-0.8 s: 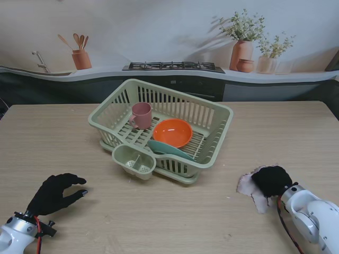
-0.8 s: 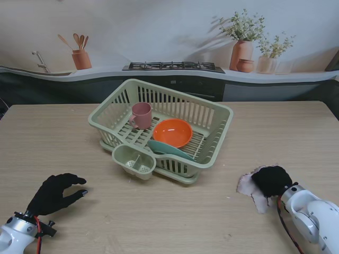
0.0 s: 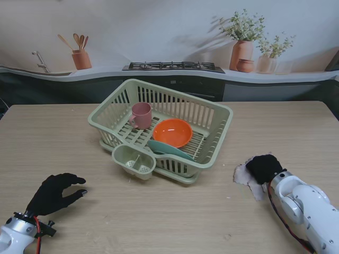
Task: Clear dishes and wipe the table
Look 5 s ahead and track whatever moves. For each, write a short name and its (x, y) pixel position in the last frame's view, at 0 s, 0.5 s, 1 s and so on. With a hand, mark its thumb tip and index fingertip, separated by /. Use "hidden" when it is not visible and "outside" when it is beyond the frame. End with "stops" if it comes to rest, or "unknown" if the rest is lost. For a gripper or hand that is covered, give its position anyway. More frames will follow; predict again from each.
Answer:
pale pink cloth: (256, 175) (252, 168) (264, 191) (266, 196) (252, 175) (250, 174) (249, 173) stops
left black-gloved robot hand: (86, 192)/(85, 182) (85, 192)/(84, 181) (85, 192)/(84, 182) (85, 192)/(84, 182) (84, 192)/(83, 182) (83, 190)/(82, 180) (83, 188)/(82, 177) (82, 185)/(81, 174) (80, 185)/(79, 173) (80, 184)/(79, 172) (78, 183)/(77, 171)
right black-gloved robot hand: (253, 175)/(247, 166) (249, 168)/(244, 160) (260, 191)/(255, 182) (261, 195)/(256, 186) (248, 175)/(243, 166) (250, 179)/(245, 167) (250, 183)/(246, 169) (249, 183)/(246, 167) (249, 182)/(245, 161) (244, 181)/(244, 157) (239, 185)/(242, 161)

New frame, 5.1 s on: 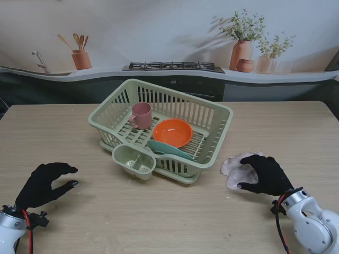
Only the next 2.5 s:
left black-gloved robot hand: (77, 183)/(77, 170) (78, 184)/(78, 170) (76, 190)/(76, 174) stops
right black-gloved robot hand: (238, 186)/(241, 162) (238, 188)/(240, 164) (239, 191)/(241, 167) (237, 194)/(238, 169) stops

